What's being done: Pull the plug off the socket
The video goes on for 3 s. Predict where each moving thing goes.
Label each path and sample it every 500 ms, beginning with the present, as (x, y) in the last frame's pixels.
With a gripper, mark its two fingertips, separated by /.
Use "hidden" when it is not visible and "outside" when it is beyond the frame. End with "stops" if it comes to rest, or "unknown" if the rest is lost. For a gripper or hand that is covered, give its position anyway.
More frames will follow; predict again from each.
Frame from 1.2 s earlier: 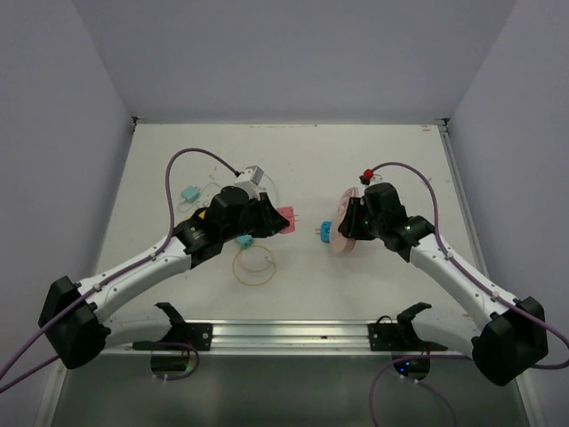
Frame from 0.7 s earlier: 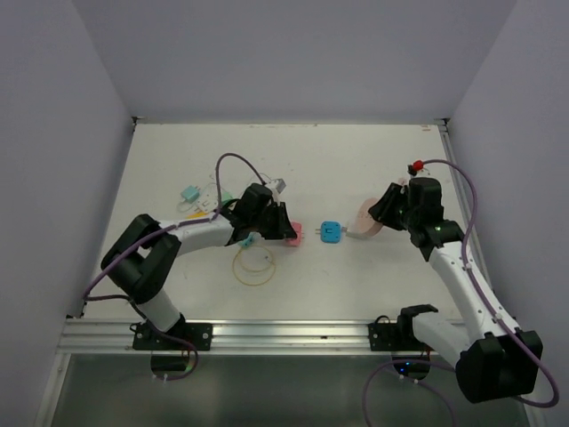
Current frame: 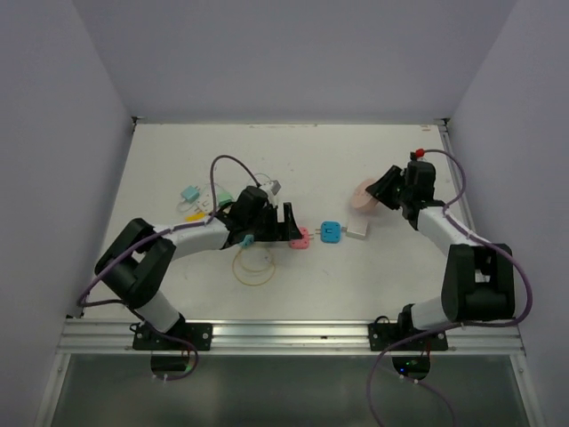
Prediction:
round pink socket: (365, 196) (370, 195) (376, 202) stops
robot's left gripper: (278, 236)/(301, 236) (231, 207)/(261, 207) (157, 214)/(193, 208) (133, 225)/(170, 215) (101, 218)/(139, 206) (66, 221)/(106, 206) (64, 227)/(102, 209)
robot's right gripper: (368, 189)/(374, 193) (374, 187)/(379, 192) (378, 195)/(394, 211) (401, 185)/(426, 203) (439, 146)/(477, 161) (427, 181)/(467, 190) (423, 186)/(463, 193)

